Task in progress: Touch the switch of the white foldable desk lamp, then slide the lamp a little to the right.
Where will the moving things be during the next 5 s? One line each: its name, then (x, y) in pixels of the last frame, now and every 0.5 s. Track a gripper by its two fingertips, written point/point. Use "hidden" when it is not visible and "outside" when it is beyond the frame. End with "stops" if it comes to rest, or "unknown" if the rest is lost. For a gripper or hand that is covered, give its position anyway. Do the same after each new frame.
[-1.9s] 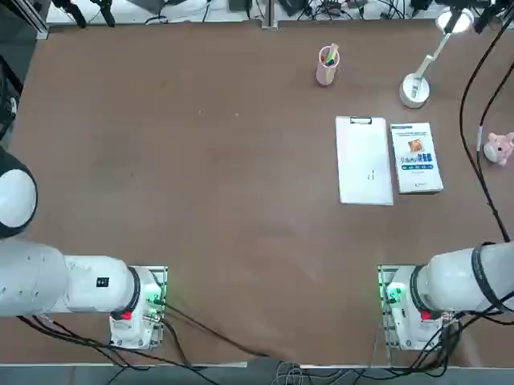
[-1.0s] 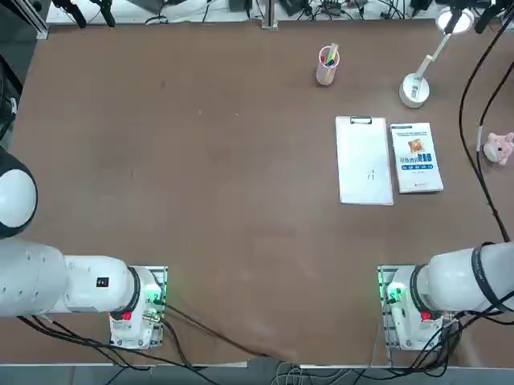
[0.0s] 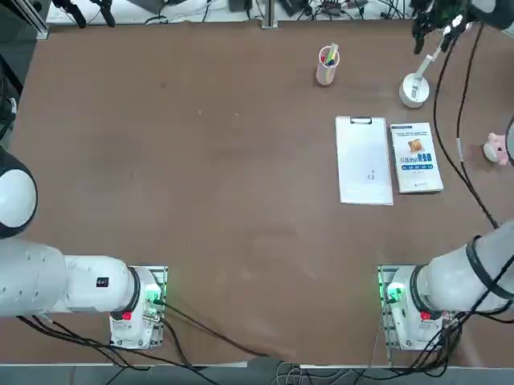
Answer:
right gripper: (417, 53)/(443, 51) (410, 63)/(434, 59) (403, 72)/(426, 68) (398, 79)/(420, 75) (394, 84)/(416, 80) (392, 87)/(414, 83) (391, 89)/(413, 86) (390, 92)/(412, 89) stops

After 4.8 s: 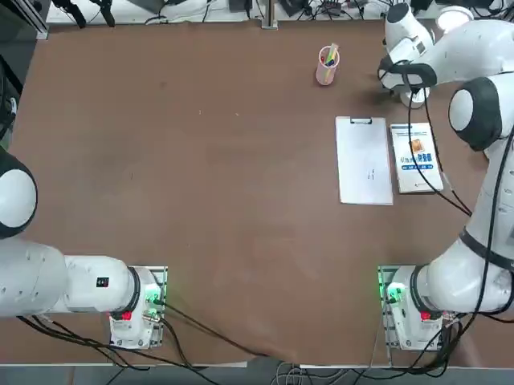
right gripper: (392, 95)/(414, 92) (391, 94)/(414, 92) (391, 94)/(414, 91) (390, 93)/(414, 90) (389, 91)/(415, 90) (388, 90)/(416, 90) (387, 89)/(417, 90) (388, 88)/(418, 89) (391, 74)/(419, 73) (392, 70)/(416, 68) (387, 69)/(410, 65)

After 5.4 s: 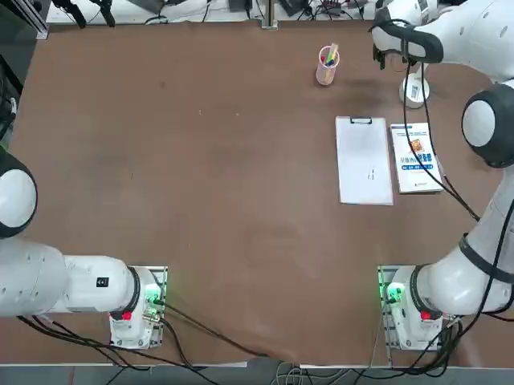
right gripper: (382, 69)/(406, 63) (384, 71)/(410, 64) (391, 63)/(412, 68) (394, 66)/(412, 71) (398, 69)/(413, 73) (401, 71)/(415, 75) (405, 74)/(418, 77) (408, 76)/(422, 78) (410, 79)/(426, 78) (413, 81)/(428, 77) (415, 81)/(428, 77)

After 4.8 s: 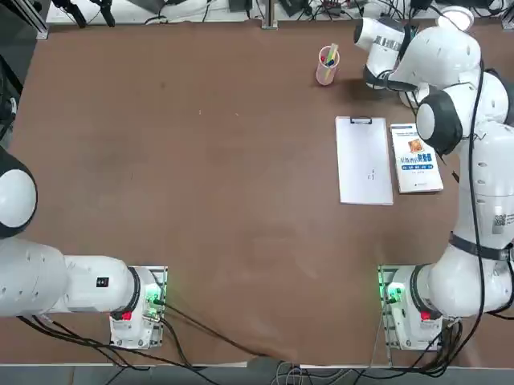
white foldable desk lamp: (434, 59) (436, 60) (438, 61) (441, 65) (447, 69) (457, 73) (461, 77) stops
right gripper: (414, 81)/(428, 77) (416, 81)/(427, 77) (418, 80)/(426, 76) (420, 81)/(429, 77) (425, 82)/(434, 78) (434, 85)/(443, 81) (438, 89)/(447, 85) (440, 91)/(449, 87) (440, 91)/(449, 86) (438, 90)/(452, 85) (435, 89)/(455, 83)

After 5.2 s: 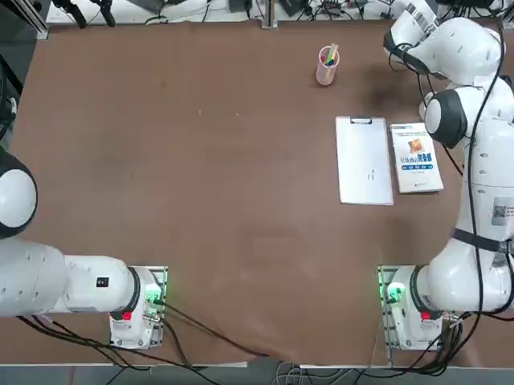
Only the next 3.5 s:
right gripper: (434, 89)/(456, 82) (427, 81)/(449, 75) (419, 74)/(442, 68) (414, 63)/(438, 57) (413, 51)/(438, 43) (418, 40)/(444, 29) (424, 34)/(451, 24) (422, 34)/(451, 26)

